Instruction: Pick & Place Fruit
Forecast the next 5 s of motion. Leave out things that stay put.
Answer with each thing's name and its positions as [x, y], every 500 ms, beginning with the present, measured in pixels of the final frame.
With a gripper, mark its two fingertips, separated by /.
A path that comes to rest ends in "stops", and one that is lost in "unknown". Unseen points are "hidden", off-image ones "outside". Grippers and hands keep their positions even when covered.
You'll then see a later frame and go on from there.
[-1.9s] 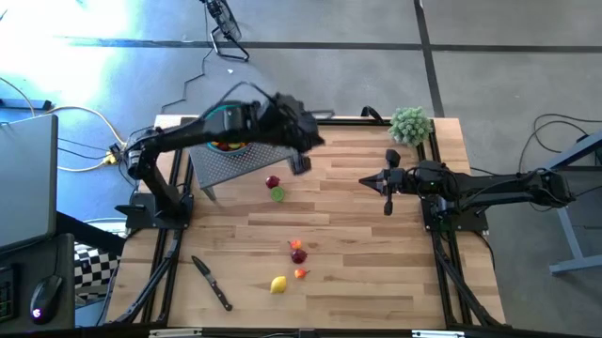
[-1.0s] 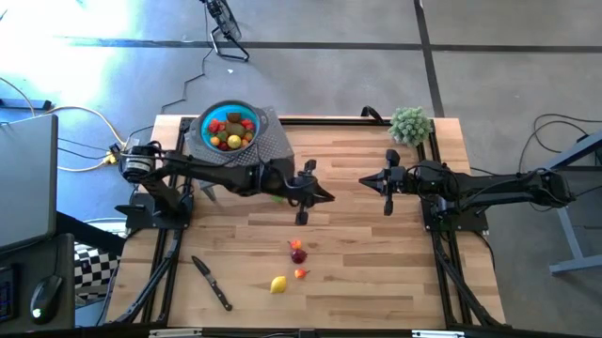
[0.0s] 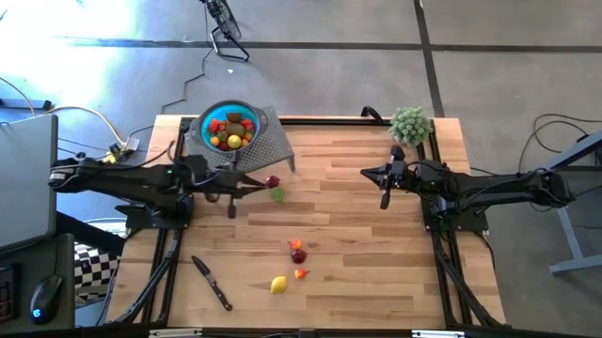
small orange-red fruit: [295, 244] [295, 244] [295, 244] [295, 244] [295, 244] [295, 244] [295, 244] [295, 242] [294, 236] [291, 229] [287, 222]
robot's left gripper: [268, 186]/[267, 187] [241, 193]/[241, 195] [232, 198]/[232, 199] stops
robot's right gripper: [360, 171]/[360, 171] [360, 171]/[360, 171] [360, 171]/[360, 171] [359, 173]/[359, 173] [328, 187]/[328, 187] [301, 215]/[301, 215] [298, 267]/[298, 267] [296, 270]/[296, 270] [298, 258]/[298, 258] [296, 245]/[296, 245] [297, 230]/[297, 230]

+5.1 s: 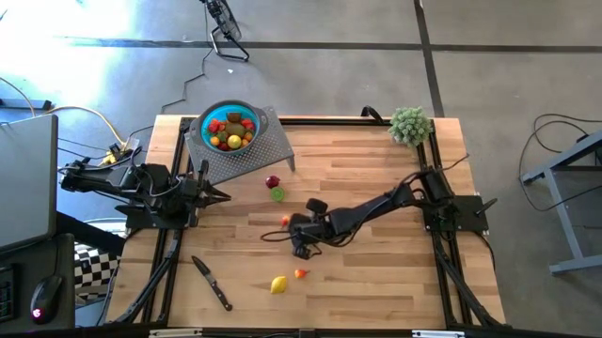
robot's left gripper: [231, 198]/[231, 199] [231, 198]/[231, 200] [231, 198]/[231, 200] [231, 199]/[231, 200] [231, 199]/[231, 200] [231, 199]/[231, 200] [234, 199]/[234, 201] [249, 205]/[249, 206] [260, 209]/[260, 210] [266, 209]/[266, 211] [277, 206]/[277, 207]
robot's right gripper: [297, 228]/[297, 228] [296, 217]/[296, 217] [290, 216]/[290, 216] [302, 209]/[302, 209] [302, 210]/[305, 202] [314, 211]/[318, 198] [327, 206]/[327, 206] [326, 208]/[326, 208] [347, 197]/[347, 197] [363, 198]/[363, 197] [370, 194]/[370, 194]

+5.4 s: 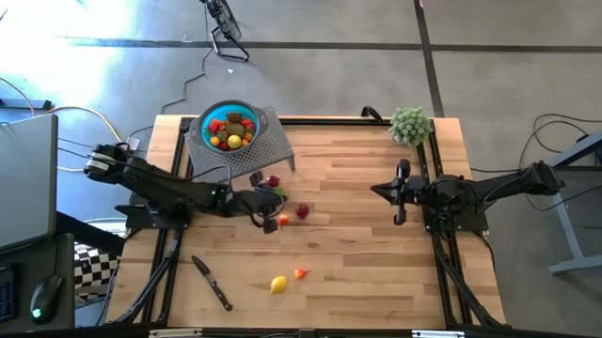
robot's left gripper: [287, 198]/[288, 199] [291, 205]/[292, 206] [291, 204]/[291, 206] [287, 192]/[292, 206] [286, 191]/[293, 209] [295, 198]/[302, 215] stops

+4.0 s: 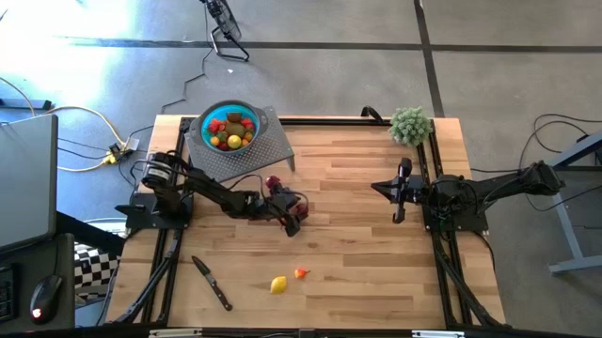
dark red plum: [301, 211] [298, 211] [295, 210] [292, 209] [292, 207] [292, 207] [294, 206] [287, 192] [265, 160] [246, 131] hidden
robot's left gripper: [301, 200]/[308, 216] [300, 200]/[307, 216] [296, 201]/[303, 217] [296, 201]/[303, 217] [297, 204]/[301, 214] [297, 204]/[302, 214] [301, 203]/[305, 213] [301, 189]/[304, 200] [275, 149]/[283, 160] [242, 117]/[254, 124] [242, 110]/[254, 116]

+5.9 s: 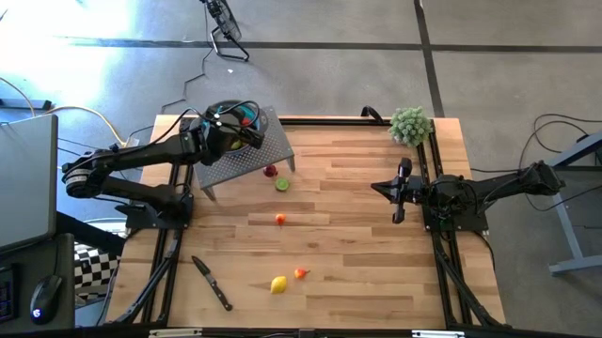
robot's left gripper: [242, 110]/[256, 118] [266, 124]/[270, 128] [276, 151]/[277, 153] [270, 194]/[270, 194] [261, 216]/[261, 216] [267, 219]/[267, 219] [269, 224]/[269, 224] [268, 213]/[273, 217] [265, 210]/[277, 219] [267, 209]/[279, 219] [270, 213]/[283, 222]

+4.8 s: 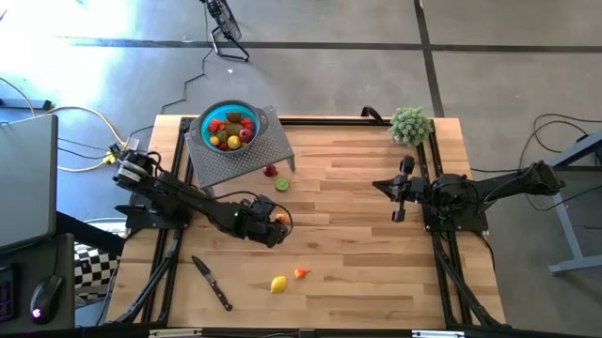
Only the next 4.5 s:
small orange-red fruit: [280, 219] [280, 219] [282, 219] [282, 219] [282, 218] [281, 218] [281, 218] [279, 217] [274, 207] [261, 189]
robot's left gripper: [270, 212]/[282, 221] [275, 214]/[287, 223] [277, 214]/[289, 223] [277, 214]/[289, 223] [277, 214]/[289, 223] [279, 216]/[286, 221] [280, 216]/[286, 221] [277, 216]/[283, 221] [274, 203]/[279, 209] [263, 185]/[269, 192]

